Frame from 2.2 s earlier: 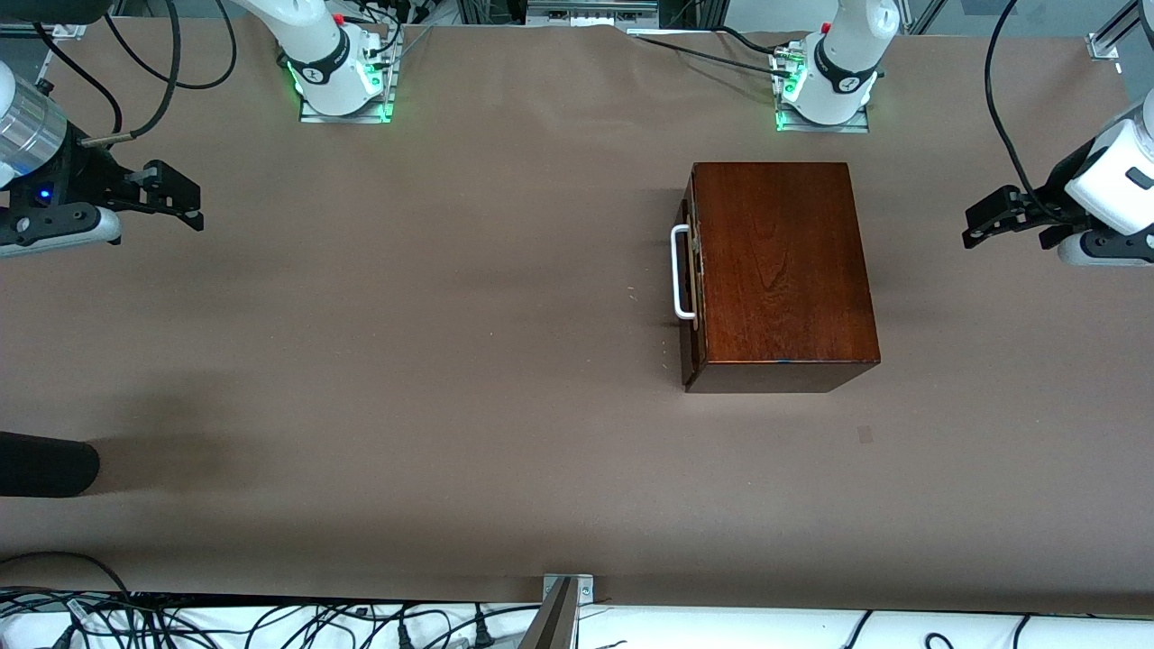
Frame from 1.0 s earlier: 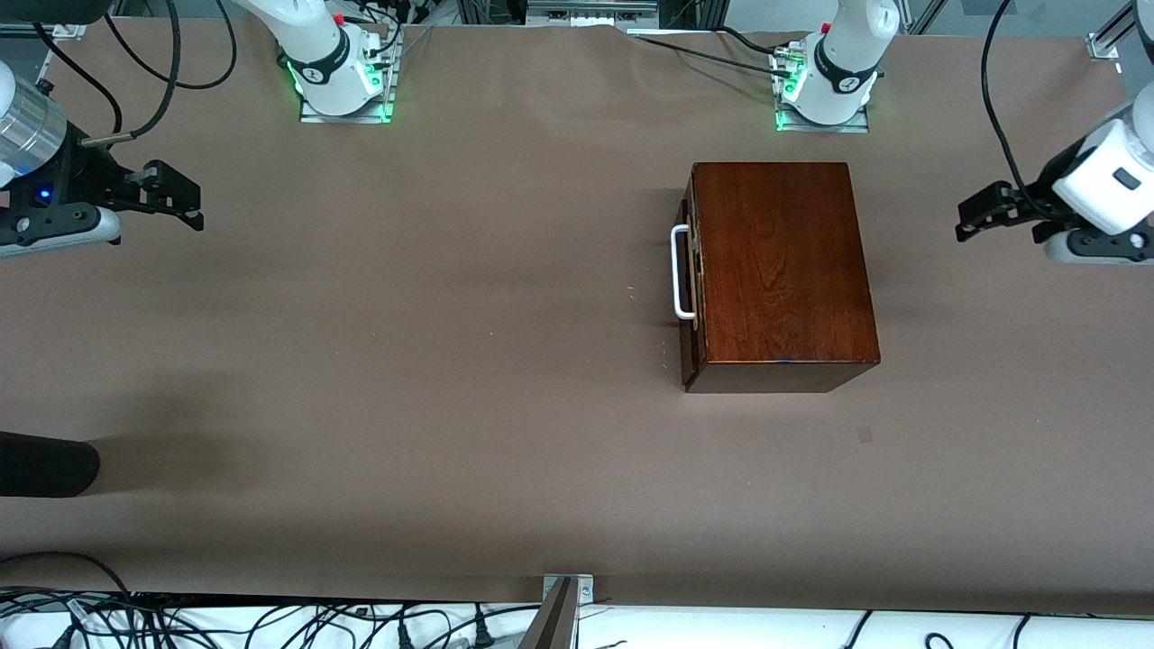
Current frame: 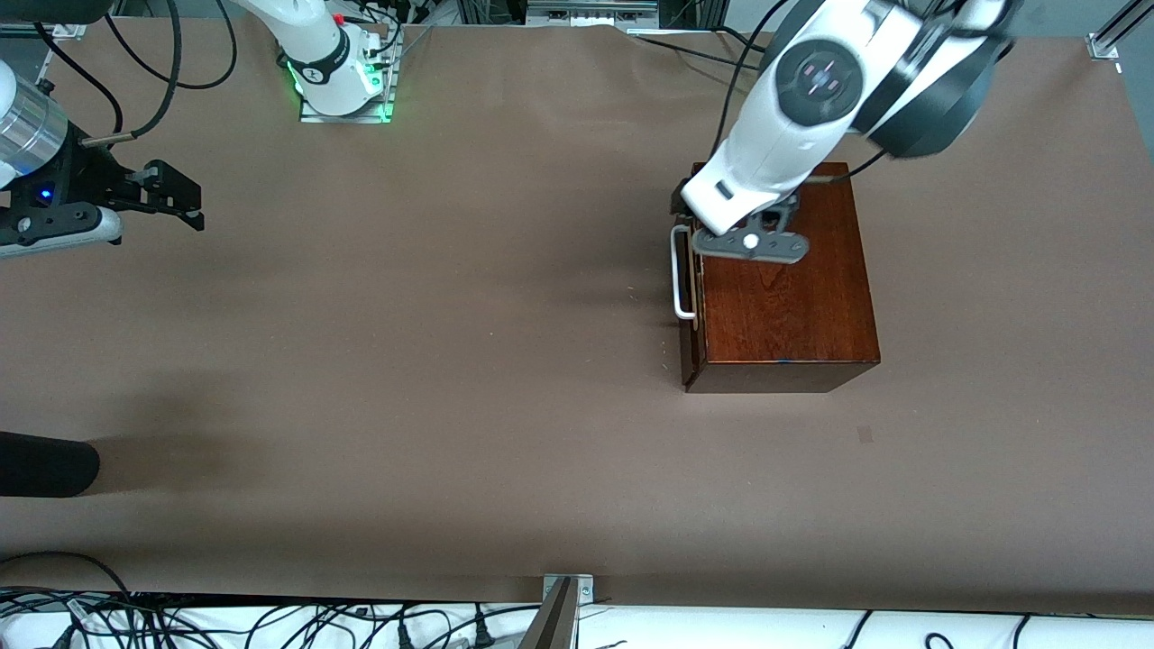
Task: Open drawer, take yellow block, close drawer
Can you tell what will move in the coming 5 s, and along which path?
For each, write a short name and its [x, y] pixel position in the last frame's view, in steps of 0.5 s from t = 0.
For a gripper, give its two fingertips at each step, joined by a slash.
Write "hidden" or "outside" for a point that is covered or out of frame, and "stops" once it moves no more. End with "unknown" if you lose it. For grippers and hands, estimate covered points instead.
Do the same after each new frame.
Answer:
wooden drawer with white handle: [757, 276] [757, 276] [757, 276] [757, 276] [757, 276] [757, 276] [753, 276] [732, 276] [713, 276] [705, 276] [701, 276]
robot's left gripper: [691, 216]/[753, 222] [651, 235]/[708, 244] [632, 262]/[685, 262] [635, 263]/[686, 261] [638, 261]/[688, 259] [631, 261]/[680, 259] [622, 266]/[671, 264] [595, 266]/[644, 267] [575, 263]/[624, 266] [564, 266]/[614, 269] [601, 237]/[660, 232]

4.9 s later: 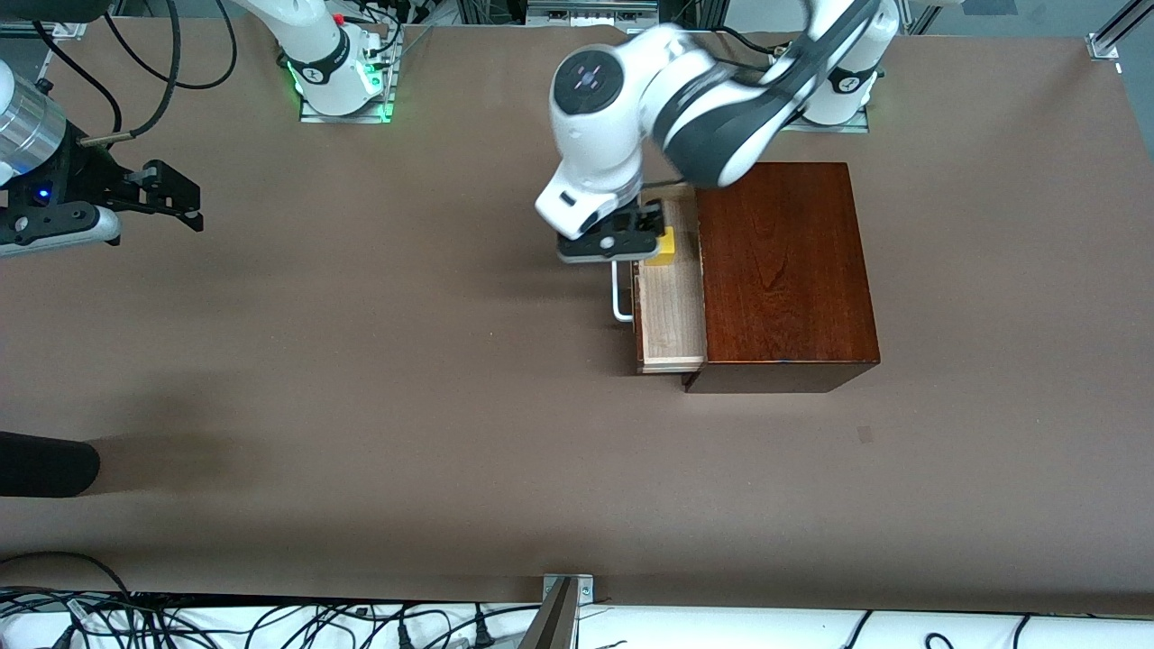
robot's left gripper: [588, 243]/[644, 240] [742, 241]/[811, 241] [883, 252]/[956, 268] [959, 252]/[1034, 258] [952, 250]/[1026, 255] [957, 251]/[1030, 256] [955, 250]/[1029, 255] stops
robot's right gripper: [120, 238]/[197, 225] [134, 238]/[209, 223] [214, 232]/[279, 208] [349, 201]/[406, 163] [515, 189]/[551, 140] [636, 222]/[646, 172] [662, 235]/[664, 189] [660, 257]/[656, 213] [660, 266]/[656, 224] [661, 261]/[659, 236] [663, 248]/[662, 221]

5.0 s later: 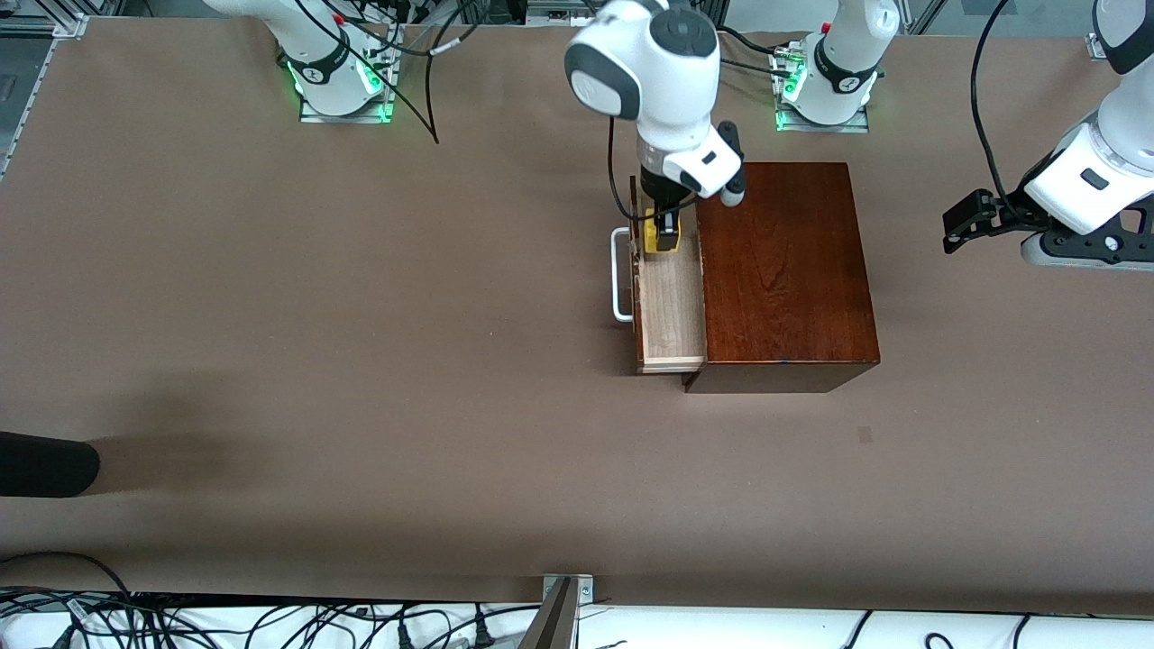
wooden drawer with white handle: [701, 276] [701, 276] [701, 276] [701, 276] [701, 276] [703, 276] [708, 276] [714, 276] [727, 276] [751, 276] [757, 276]
yellow block: [660, 234] [559, 273] [455, 312] [304, 337] [271, 325] [252, 316] [280, 319] [309, 323] [327, 324] stops
robot's left gripper: [950, 244]/[1024, 249] [950, 244]/[1023, 248] [930, 234]/[1003, 241] [787, 193]/[852, 218] [650, 191]/[695, 230] [607, 211]/[631, 263] [597, 248]/[594, 299] [617, 254]/[608, 303] [663, 252]/[656, 303] [679, 255]/[673, 306] [704, 233]/[702, 291]
robot's right gripper: [663, 248]/[662, 221] [596, 252]/[602, 221] [429, 325]/[456, 294] [279, 346]/[314, 321] [217, 328]/[253, 311] [234, 317]/[268, 310] [271, 329]/[302, 326] [299, 332]/[327, 329] [314, 327]/[341, 324] [293, 337]/[341, 330] [250, 329]/[306, 319]

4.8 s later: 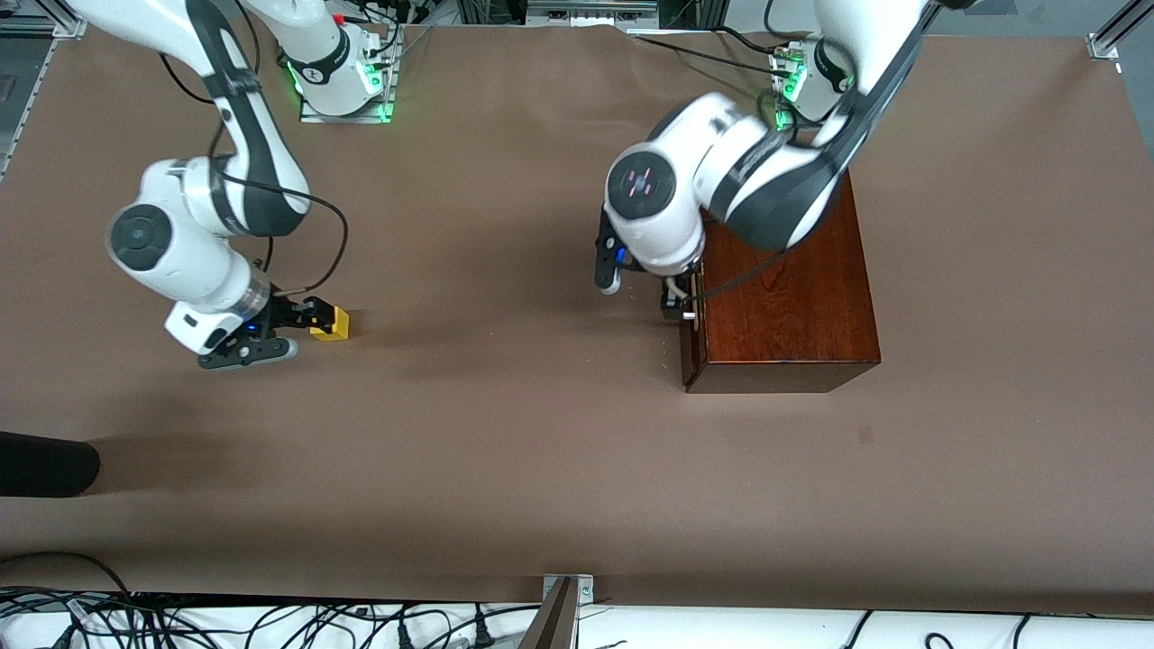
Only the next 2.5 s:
robot's left gripper: [686, 250]/[681, 305] [752, 232]/[760, 295] [901, 252]/[943, 315] [971, 259]/[1046, 302] [963, 238]/[1042, 248] [966, 237]/[1041, 243]
robot's right gripper: [274, 337]/[326, 329] [209, 292]/[272, 280] [145, 220]/[219, 204] [144, 207]/[217, 192] [156, 206]/[228, 190] [157, 207]/[229, 192]

